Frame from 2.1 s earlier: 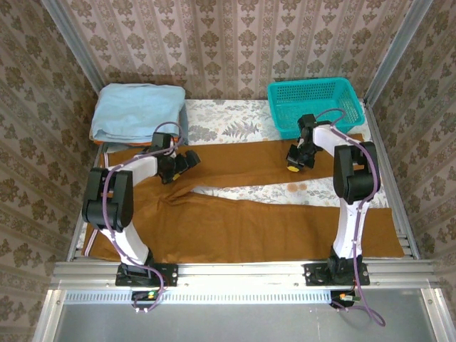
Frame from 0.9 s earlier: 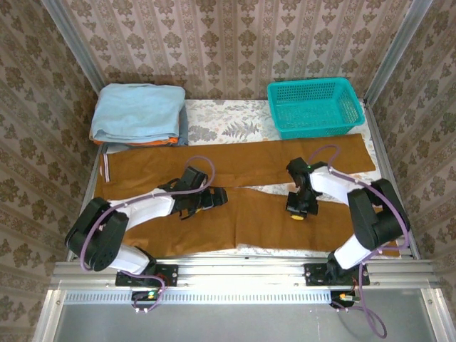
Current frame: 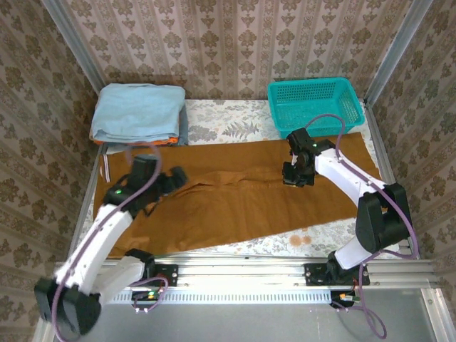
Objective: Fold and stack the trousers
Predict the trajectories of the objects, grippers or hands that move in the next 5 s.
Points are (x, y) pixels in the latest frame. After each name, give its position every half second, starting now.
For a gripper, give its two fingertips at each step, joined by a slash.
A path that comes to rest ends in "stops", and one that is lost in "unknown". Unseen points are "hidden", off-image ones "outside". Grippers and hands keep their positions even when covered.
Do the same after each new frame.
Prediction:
brown trousers: (228, 191) (228, 191) (228, 191) (228, 191) (229, 190) (233, 187) (234, 186) (234, 186) (234, 184) (232, 181) (234, 184)
robot's left gripper: (161, 189)/(183, 176) (103, 243)/(111, 217) (109, 259)/(111, 241) (111, 247)/(111, 243) (109, 232)/(109, 231) (107, 213)/(107, 212) (108, 206)/(108, 206) (107, 205)/(107, 204) (105, 200)/(105, 200) (97, 187)/(97, 186) (92, 188)/(92, 188)
robot's right gripper: (288, 183)/(291, 183) (277, 188)/(279, 189) (276, 195)/(279, 195) (276, 196)/(279, 196) (281, 192)/(285, 193) (324, 203)/(334, 214) (320, 220)/(330, 232) (320, 221)/(327, 230) (326, 219)/(327, 219) (335, 194)/(335, 194) (345, 193)/(345, 194)

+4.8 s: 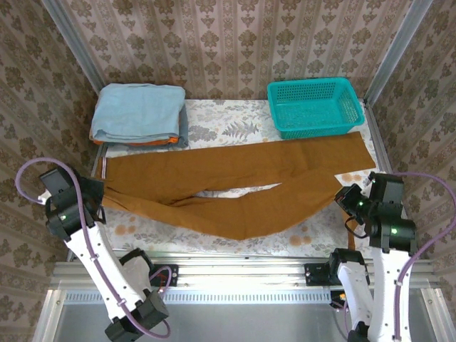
brown trousers: (234, 184) (234, 185) (224, 178) (214, 171) stops
robot's left gripper: (94, 191)/(94, 190) (94, 194)/(95, 194) (96, 169)/(97, 169) (98, 155)/(98, 155) (93, 152)/(102, 136) (135, 178)/(151, 162) (150, 211)/(162, 199) (153, 207)/(153, 207) (143, 179)/(144, 179) (145, 204)/(160, 190) (152, 207)/(161, 195)
robot's right gripper: (340, 193)/(340, 193) (345, 193)/(345, 193) (331, 168)/(331, 168) (312, 137)/(312, 137) (308, 135)/(317, 139) (298, 169)/(309, 178) (280, 171)/(288, 181) (283, 169)/(283, 169) (286, 159)/(286, 159) (281, 166)/(287, 172) (266, 185)/(272, 189)

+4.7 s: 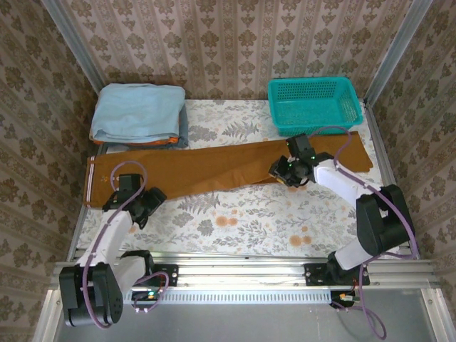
brown trousers: (212, 170) (212, 169) (212, 167) (215, 165) (217, 165) (217, 165) (217, 165) (217, 165) (223, 171) (225, 174) (225, 175)
robot's left gripper: (148, 212)/(161, 198) (153, 200)/(161, 191) (157, 186)/(157, 185) (155, 176)/(155, 176) (152, 168)/(152, 167) (151, 168)/(152, 168) (152, 170)/(152, 170) (152, 170)/(152, 170) (149, 170)/(150, 170) (155, 204)/(163, 194) (150, 162)/(160, 152)
robot's right gripper: (272, 173)/(279, 178) (263, 184)/(269, 189) (262, 179)/(267, 183) (264, 181)/(264, 182) (267, 185)/(267, 185) (265, 187)/(270, 190) (233, 188)/(241, 195) (230, 186)/(232, 188) (234, 196)/(234, 197) (234, 206)/(241, 209) (254, 183)/(254, 183)

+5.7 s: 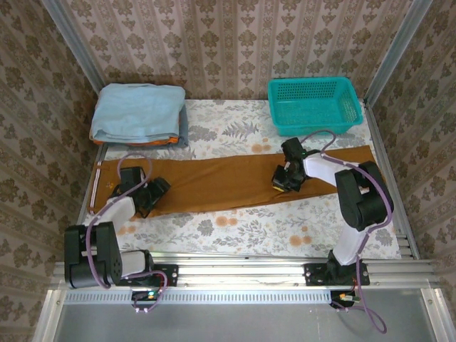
brown trousers: (225, 183) (225, 184) (224, 184) (216, 188) (214, 190) (214, 190) (199, 180) (199, 181) (199, 181) (207, 181) (212, 182)
robot's left gripper: (157, 197)/(166, 186) (147, 183)/(160, 170) (185, 189)/(199, 180) (160, 189)/(170, 176) (184, 171)/(200, 163) (203, 187)/(217, 180) (176, 178)/(187, 169) (176, 179)/(187, 169) (175, 181)/(186, 172) (193, 188)/(207, 182) (229, 187)/(244, 185)
robot's right gripper: (278, 188)/(278, 188) (285, 179)/(292, 182) (291, 186)/(291, 186) (284, 201)/(284, 201) (297, 185)/(297, 185) (308, 200)/(311, 203) (321, 174)/(337, 185) (321, 171)/(340, 177) (329, 176)/(329, 177) (345, 168)/(346, 168) (317, 147)/(317, 147)

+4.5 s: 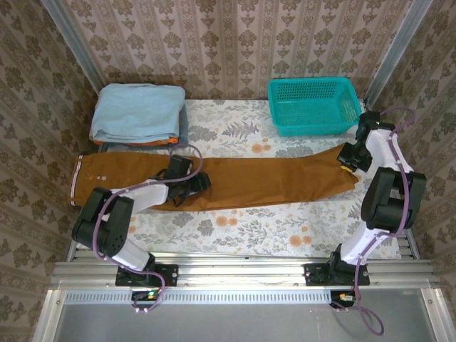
brown trousers: (207, 181) (212, 182) (202, 182) (196, 182) (193, 182) (193, 182) (193, 183) (190, 185) (188, 186) stops
robot's left gripper: (193, 188)/(207, 182) (229, 187)/(244, 185) (163, 171)/(180, 161) (155, 199)/(172, 188) (153, 197)/(171, 185) (186, 173)/(204, 167) (203, 182)/(217, 176) (200, 184)/(213, 177) (198, 189)/(213, 183) stops
robot's right gripper: (346, 168)/(346, 168) (316, 147)/(316, 147) (249, 150)/(250, 150) (205, 165)/(206, 165) (184, 173)/(197, 178) (256, 148)/(256, 149) (273, 186)/(273, 186) (281, 182)/(286, 185) (273, 202)/(273, 202) (275, 199)/(275, 199) (275, 176)/(275, 176)

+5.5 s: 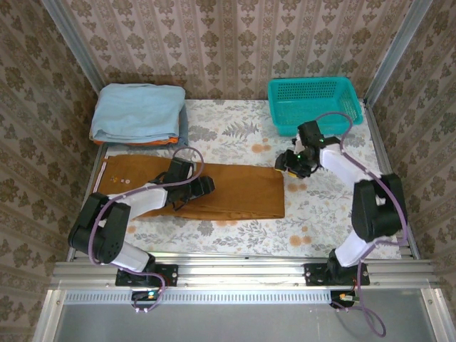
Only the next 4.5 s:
brown trousers: (187, 189) (187, 189) (187, 189) (187, 189) (187, 189) (187, 189) (187, 189) (187, 189) (190, 189) (211, 188)
robot's left gripper: (197, 191)/(212, 186) (197, 192)/(212, 187) (198, 192)/(212, 187) (197, 192)/(212, 187) (197, 192)/(212, 187) (198, 192)/(212, 187) (197, 192)/(212, 187) (197, 192)/(212, 187) (197, 192)/(211, 187) (178, 183)/(195, 175)
robot's right gripper: (278, 169)/(288, 173) (276, 194)/(286, 199) (279, 191)/(279, 191) (277, 196)/(288, 204) (277, 199)/(286, 206) (275, 199)/(284, 206) (274, 199)/(282, 205) (272, 200)/(279, 205) (262, 200)/(264, 201) (292, 192)/(292, 192)

